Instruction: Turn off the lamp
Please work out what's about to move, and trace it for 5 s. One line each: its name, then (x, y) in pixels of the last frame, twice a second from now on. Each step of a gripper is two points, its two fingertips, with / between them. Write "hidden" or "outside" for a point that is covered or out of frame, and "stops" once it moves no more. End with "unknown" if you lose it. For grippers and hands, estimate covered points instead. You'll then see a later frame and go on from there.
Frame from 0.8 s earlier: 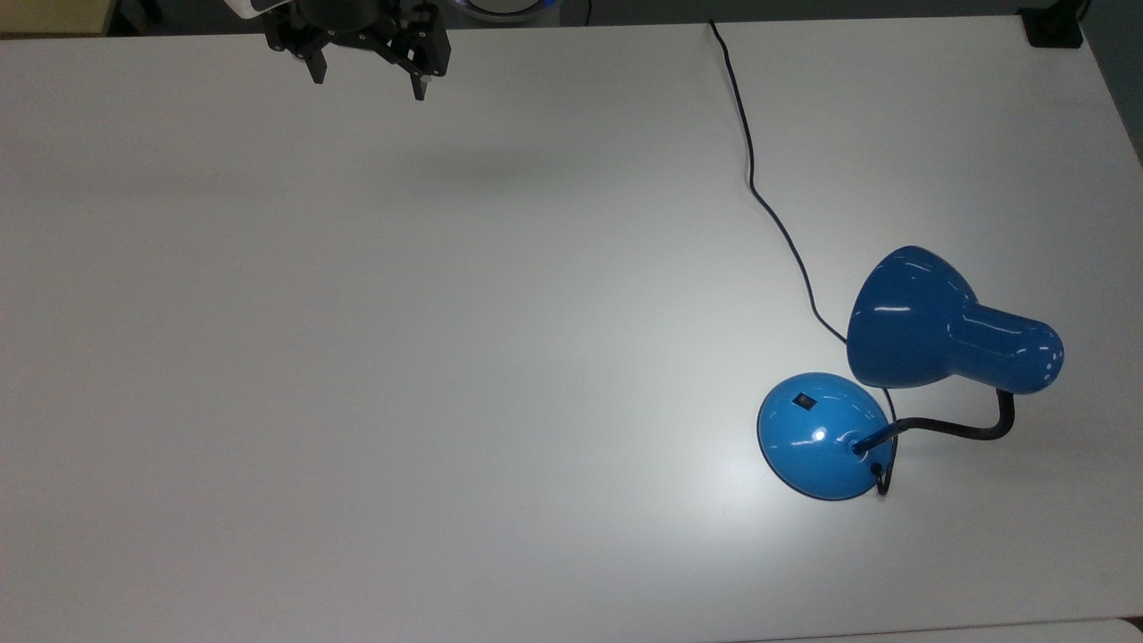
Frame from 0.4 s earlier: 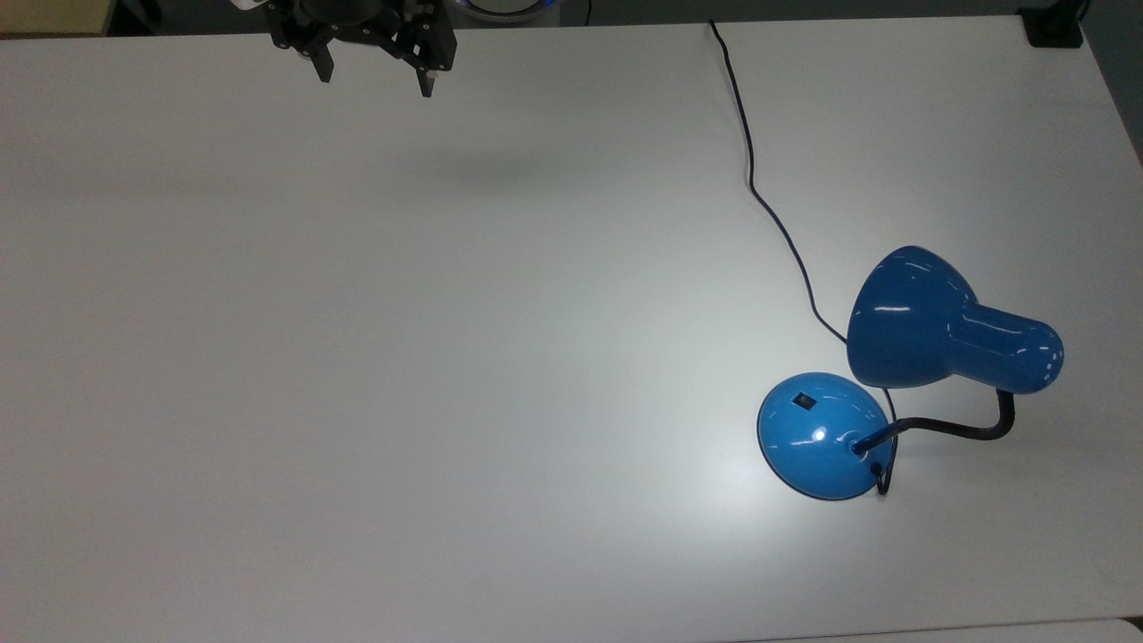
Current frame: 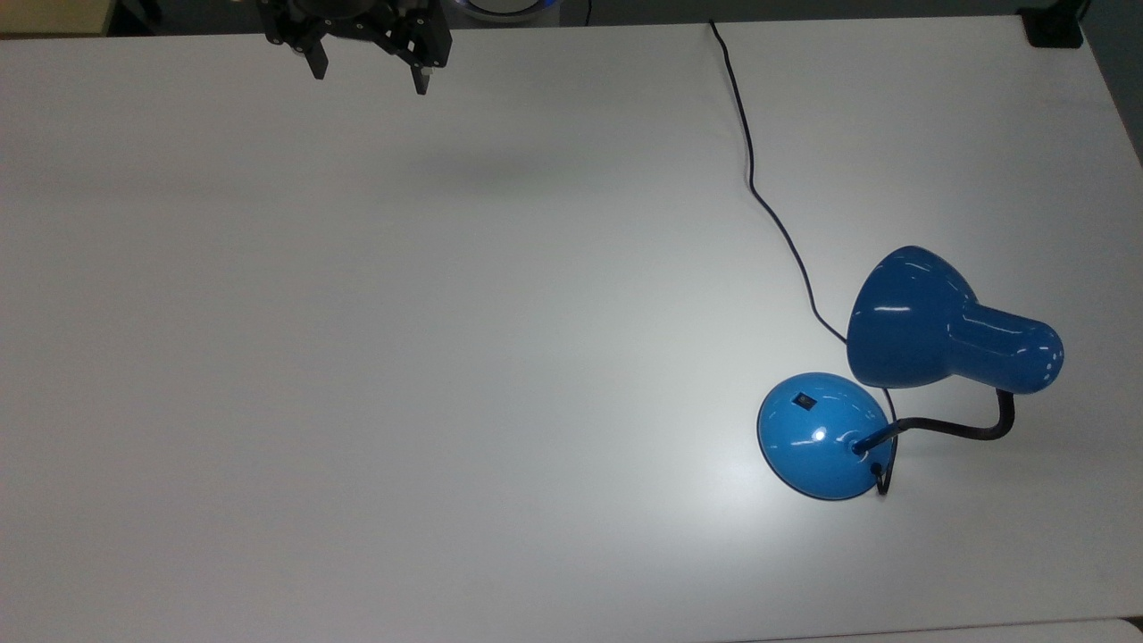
gripper: (328, 71)/(420, 86) (305, 66)/(390, 81) (348, 83)/(349, 83) (458, 120)/(459, 120) (607, 234)/(608, 234) (672, 296)/(672, 296) (717, 338)/(718, 338) (769, 361)/(769, 360) (795, 389)/(796, 388) (798, 401)/(798, 400) (800, 400)/(800, 399)

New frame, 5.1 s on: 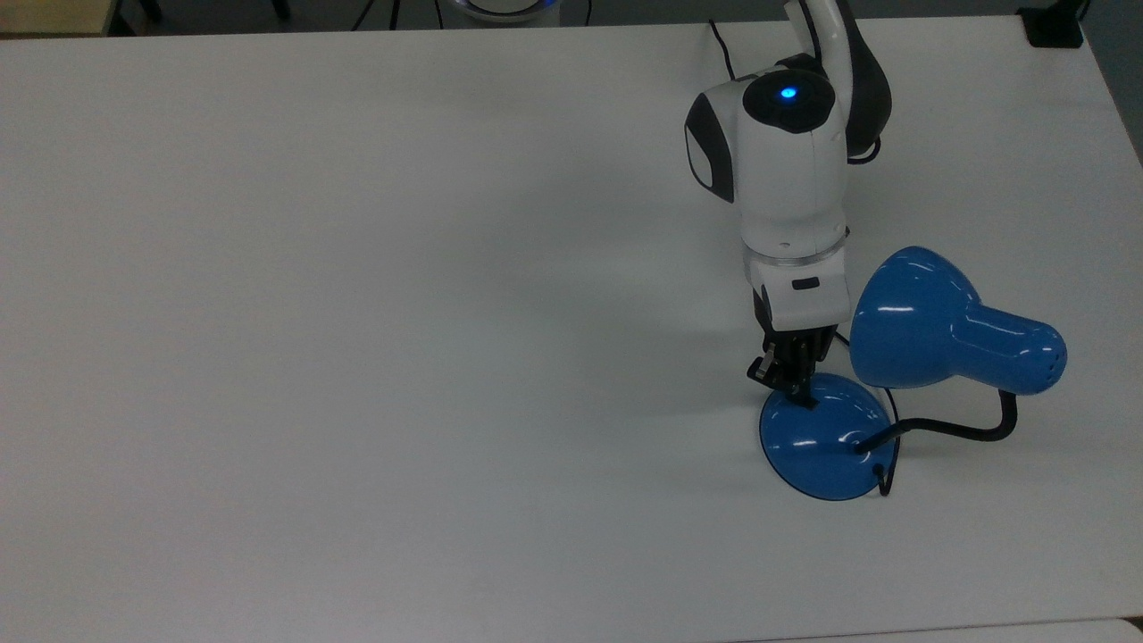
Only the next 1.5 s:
gripper: (800, 400)/(800, 399) (773, 390)/(774, 389) (598, 302)/(626, 290) (377, 167)/(470, 165)

